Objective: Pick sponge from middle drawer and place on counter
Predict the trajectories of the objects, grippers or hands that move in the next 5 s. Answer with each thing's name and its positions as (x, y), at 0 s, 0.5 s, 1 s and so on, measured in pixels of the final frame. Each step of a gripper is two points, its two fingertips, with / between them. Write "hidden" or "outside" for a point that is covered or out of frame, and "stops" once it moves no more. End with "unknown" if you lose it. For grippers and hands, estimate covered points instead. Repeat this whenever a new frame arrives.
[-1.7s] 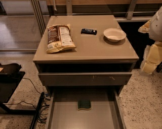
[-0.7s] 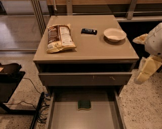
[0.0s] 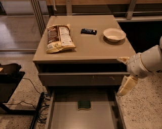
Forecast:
robot gripper with yellow fingers: (117, 59)/(119, 95) (116, 60)/(119, 95) (111, 68)/(114, 103) (104, 80)/(108, 114) (97, 92)/(101, 125) (96, 92)/(97, 124) (94, 91)/(94, 122) (93, 91)/(92, 120) (91, 90)/(90, 118) (89, 92)/(87, 119) (86, 92)/(84, 118)

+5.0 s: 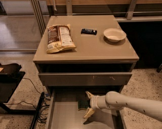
green and yellow sponge: (84, 105) (84, 105) (84, 105) (84, 105) (84, 105) (84, 105) (84, 105) (84, 106) (89, 109) (95, 110) (105, 103)
robot gripper with yellow fingers: (86, 92)/(84, 118) (84, 91)/(83, 116) (83, 92)/(83, 116) (84, 93)/(84, 117) (84, 94)/(85, 118) (83, 96)/(84, 115) (82, 99)/(82, 112) (83, 101)/(82, 111) (88, 103)/(87, 115) (95, 104)/(93, 115) (104, 98)/(103, 110)

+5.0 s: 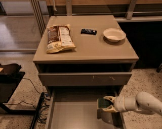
green and yellow sponge: (105, 103) (112, 94) (112, 90) (110, 89) (107, 88) (110, 80) (116, 69) (120, 59) (118, 55) (110, 43) (103, 31)
robot gripper with yellow fingers: (104, 98)/(103, 110) (111, 88)/(109, 100) (111, 84)/(110, 96) (108, 82)/(107, 96) (104, 81)/(104, 95) (108, 72)/(107, 87) (114, 59)/(112, 76) (118, 49)/(115, 67) (115, 45)/(113, 63) (109, 34)/(107, 51) (102, 22)/(101, 39)

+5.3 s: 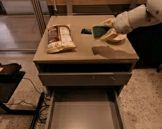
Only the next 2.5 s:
green and yellow sponge: (102, 32) (102, 37) (101, 41) (98, 43) (98, 44) (98, 45)
robot gripper with yellow fingers: (100, 24)/(100, 39) (100, 29)/(100, 43) (99, 34)/(99, 46) (98, 35)/(97, 48) (97, 37)/(97, 50) (97, 37)/(96, 51)

